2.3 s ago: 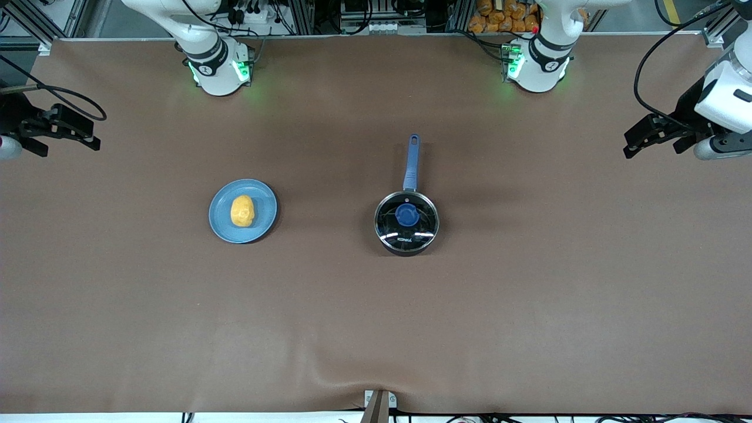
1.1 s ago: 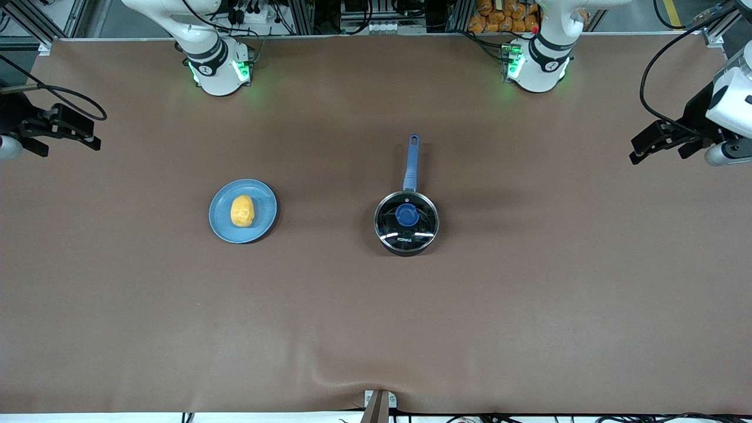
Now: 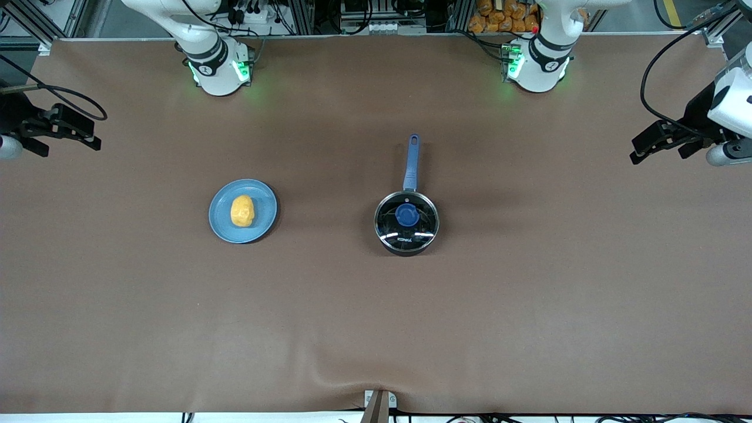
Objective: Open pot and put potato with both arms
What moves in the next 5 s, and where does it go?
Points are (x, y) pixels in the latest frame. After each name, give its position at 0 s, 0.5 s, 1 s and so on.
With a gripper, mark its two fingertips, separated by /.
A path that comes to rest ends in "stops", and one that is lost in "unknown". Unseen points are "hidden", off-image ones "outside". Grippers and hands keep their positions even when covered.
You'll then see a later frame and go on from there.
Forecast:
robot's left gripper: (635, 161)/(679, 155) (634, 160)/(678, 155) (631, 160)/(676, 156) (631, 159)/(676, 156) (631, 159)/(676, 156) (626, 159)/(671, 156) (554, 161)/(598, 160) (470, 177)/(510, 177) (411, 189)/(448, 188) (396, 202)/(430, 200) (392, 208)/(425, 206)

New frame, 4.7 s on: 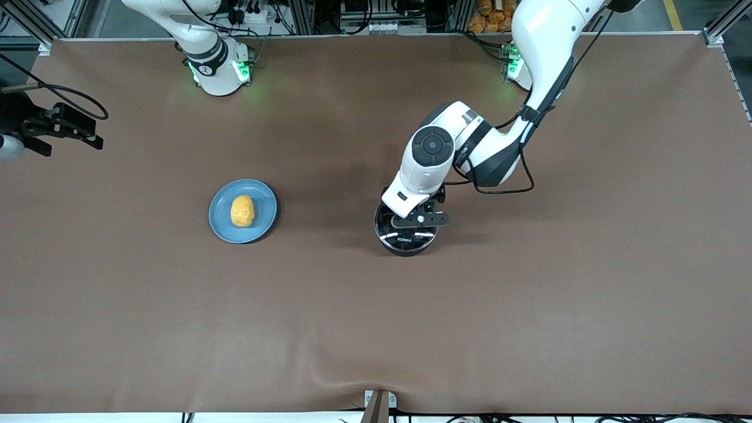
glass lid with blue knob: (407, 221) (407, 221) (408, 222) (412, 225) (457, 226) (508, 221) (543, 214) (548, 219) (542, 224) stops
robot's left gripper: (393, 205)/(427, 203) (393, 213)/(426, 210) (392, 220)/(424, 215) (397, 224)/(417, 219) (441, 230)/(464, 223) (524, 214)/(547, 211) (543, 209)/(565, 211) (541, 216)/(561, 219) (536, 220)/(556, 222) (545, 227)/(578, 231) (575, 206)/(617, 207)
robot's right gripper: (53, 152)/(100, 145) (53, 151)/(100, 145) (53, 151)/(101, 144) (57, 154)/(103, 148) (81, 171)/(123, 166) (133, 198)/(171, 193) (187, 207)/(219, 206) (210, 211)/(240, 210) (227, 213)/(256, 211) (222, 215)/(251, 213) (230, 215)/(249, 214)

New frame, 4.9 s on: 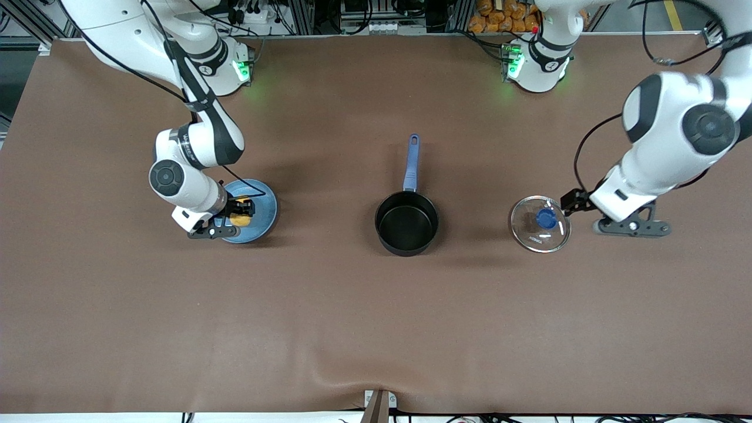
yellow potato: (241, 211) (249, 213) (306, 214) (366, 218) (404, 220) (406, 221) (409, 222) stops
robot's left gripper: (567, 214)/(607, 216) (599, 186)/(645, 185) (624, 172)/(672, 170) (630, 165)/(681, 169) (641, 163)/(693, 166) (642, 162)/(694, 165) (645, 158)/(697, 161) stops
robot's right gripper: (229, 215)/(249, 214) (237, 218)/(258, 216) (310, 219)/(333, 218) (380, 223)/(402, 223) (394, 222)/(414, 222) (397, 222)/(417, 222) (398, 223)/(418, 222) (396, 227)/(419, 225) (394, 227)/(426, 225) (364, 218)/(402, 218) (257, 242)/(298, 250)

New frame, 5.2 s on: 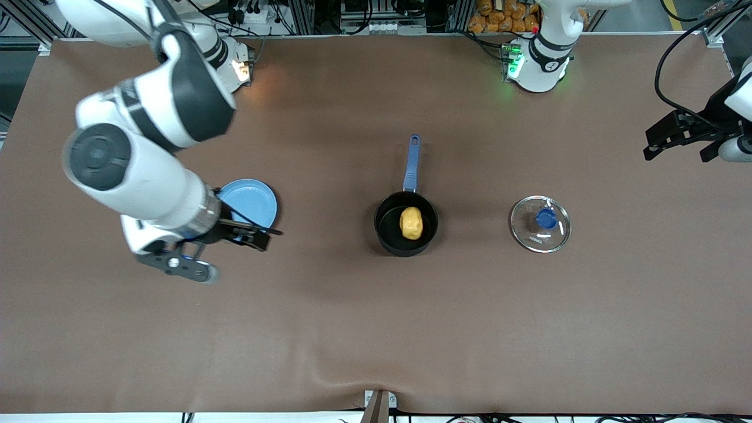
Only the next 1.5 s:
robot's right gripper: (220, 234)/(261, 246) (149, 204)/(190, 220) (88, 178)/(135, 189) (73, 148)/(120, 157)

